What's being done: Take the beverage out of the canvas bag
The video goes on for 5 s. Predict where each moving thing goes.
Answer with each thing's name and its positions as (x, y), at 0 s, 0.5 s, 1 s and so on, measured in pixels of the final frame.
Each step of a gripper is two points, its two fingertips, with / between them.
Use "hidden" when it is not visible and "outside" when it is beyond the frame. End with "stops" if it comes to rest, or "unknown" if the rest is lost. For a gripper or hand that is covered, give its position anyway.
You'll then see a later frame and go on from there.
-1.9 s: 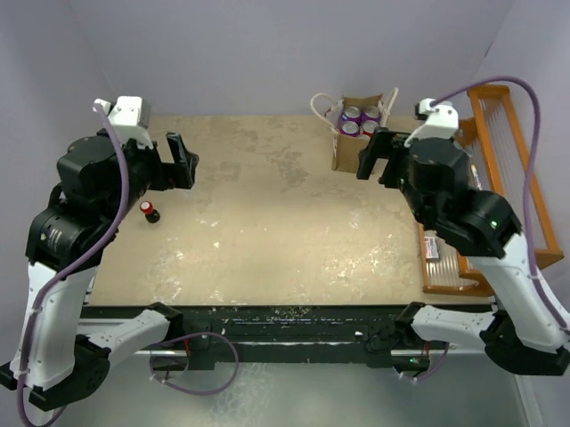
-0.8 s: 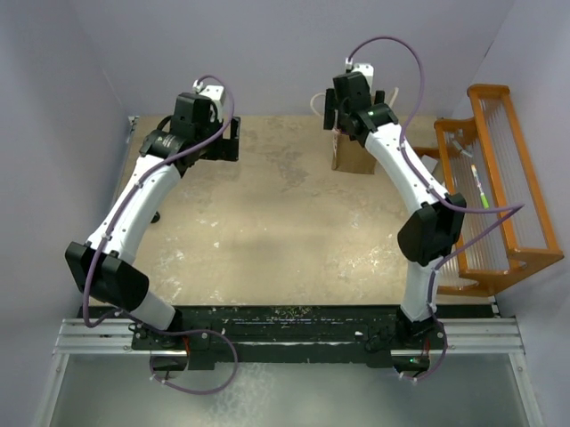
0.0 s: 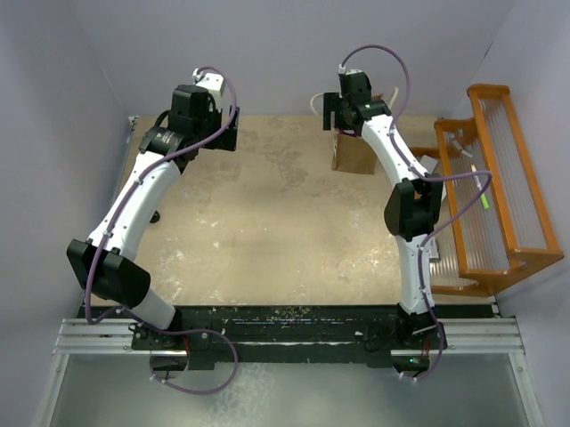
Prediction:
brown canvas bag: (355, 135) (355, 135) (355, 135) (355, 135) (356, 142) (344, 167) (323, 199) (306, 226) (298, 238) stops
purple soda can: hidden hidden hidden hidden hidden (354, 140) hidden (301, 213) (301, 213) hidden hidden
robot's left gripper: (199, 131)/(233, 137) (200, 131)/(234, 137) (203, 133)/(237, 140) (213, 140)/(247, 149) (215, 157)/(249, 162) (216, 174)/(248, 174) (214, 193)/(245, 186) (207, 208)/(237, 197) (209, 222)/(237, 207) (219, 230)/(244, 214) (235, 234)/(258, 218)
robot's right gripper: (328, 125)/(354, 124) (335, 130)/(347, 129) (338, 131)/(343, 130) (337, 135)/(338, 135) (338, 154)/(339, 154) (324, 189)/(325, 189) (297, 224)/(297, 224) (275, 262)/(275, 262) (270, 271)/(280, 262) (270, 259)/(291, 235) (280, 241)/(309, 224)

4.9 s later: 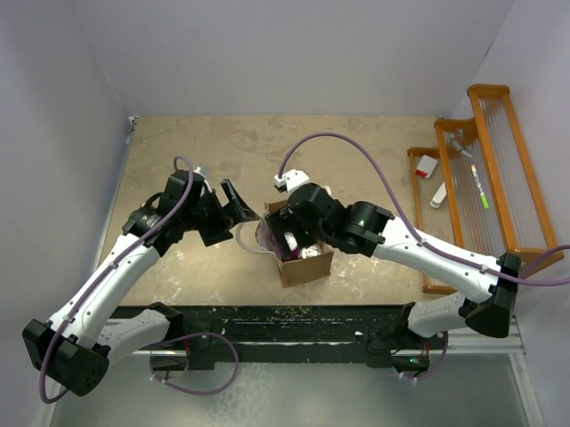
purple soda can: hidden (282, 230) (282, 228) (282, 228) (282, 228) (282, 228) (282, 228) (282, 228) (279, 219) (277, 214) hidden
robot's left gripper: (233, 233)/(257, 216) (240, 243)/(254, 229) (247, 240)/(247, 239) stops
robot's right gripper: (278, 242)/(307, 223) (279, 239)/(306, 225) (276, 236)/(302, 224) (278, 222)/(303, 217) (274, 223)/(298, 220) (272, 229)/(296, 225) (273, 231)/(294, 228) (273, 229)/(294, 225) (272, 218)/(294, 212) (274, 216)/(295, 208) (296, 184)/(320, 177)

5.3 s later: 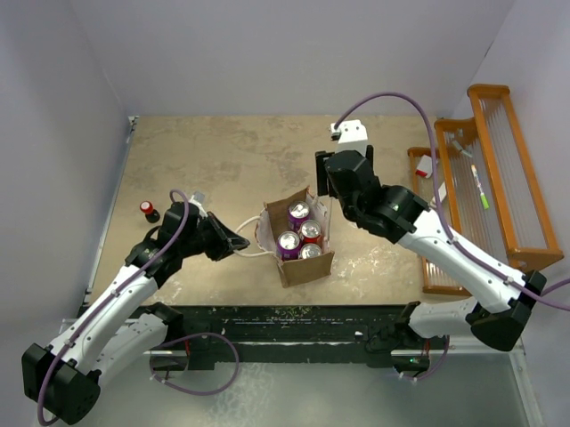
robot's right gripper: (325, 171)/(352, 167) (348, 171)/(372, 173) (349, 182)/(370, 185) (340, 175)/(361, 178) (340, 173)/(360, 176) (338, 172)/(358, 175) (338, 173)/(357, 176) (338, 173)/(357, 176) (335, 168)/(359, 171) (338, 162)/(364, 164) (338, 161)/(368, 162)

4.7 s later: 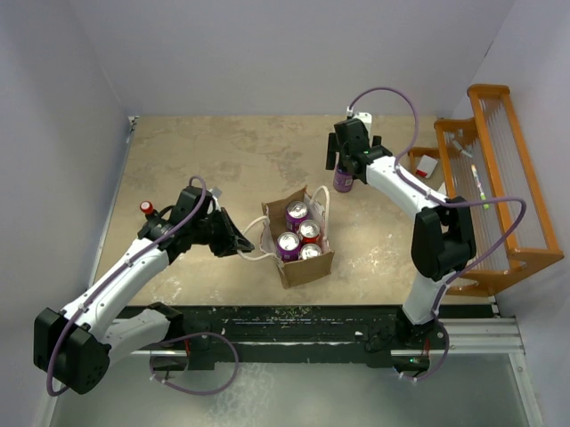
robot's right gripper: (337, 162)/(366, 164) (337, 154)/(368, 155) (314, 145)/(345, 143) (278, 180)/(308, 170) (288, 207)/(316, 196) (295, 212)/(323, 205) (298, 209)/(321, 204) (289, 210)/(310, 204) (286, 219)/(310, 214) (288, 219)/(309, 214) (284, 217)/(304, 213)

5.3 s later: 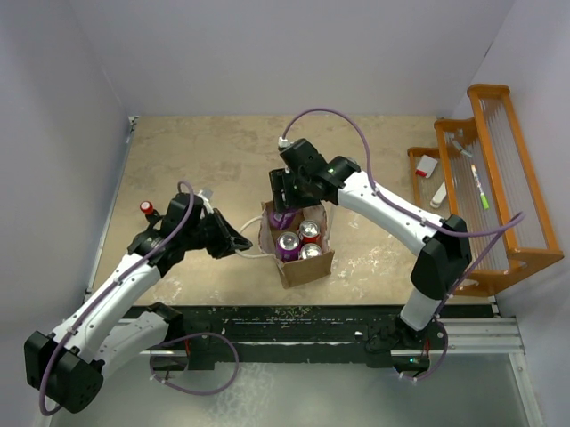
purple soda can: (286, 213) (281, 197) hidden (385, 188) (379, 189) (369, 191) (359, 193) (352, 195) stops
robot's right gripper: (276, 208)/(297, 204) (274, 193)/(295, 188) (316, 149)/(342, 146) (371, 156)/(396, 160) (361, 198)/(383, 202) (360, 191)/(382, 194) (352, 190)/(373, 193) (344, 193)/(364, 195) (339, 193)/(360, 195) (337, 186)/(365, 188) (340, 185)/(368, 186)

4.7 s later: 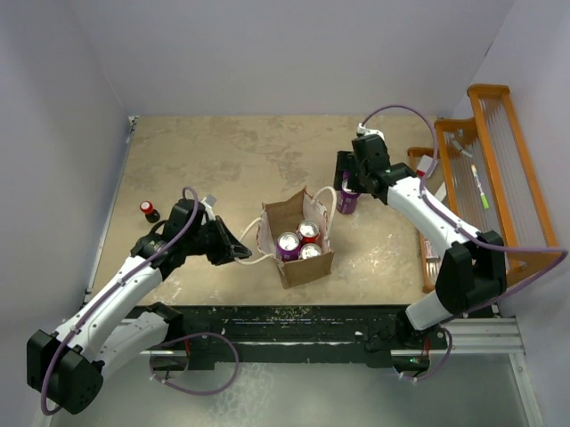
robot's right gripper: (339, 184)/(367, 186) (337, 168)/(364, 169) (274, 204)/(299, 195) (283, 233)/(310, 234) (287, 228)/(317, 236) (290, 226)/(317, 233) (292, 231)/(317, 238) (293, 236)/(313, 240) (289, 231)/(310, 236) stops

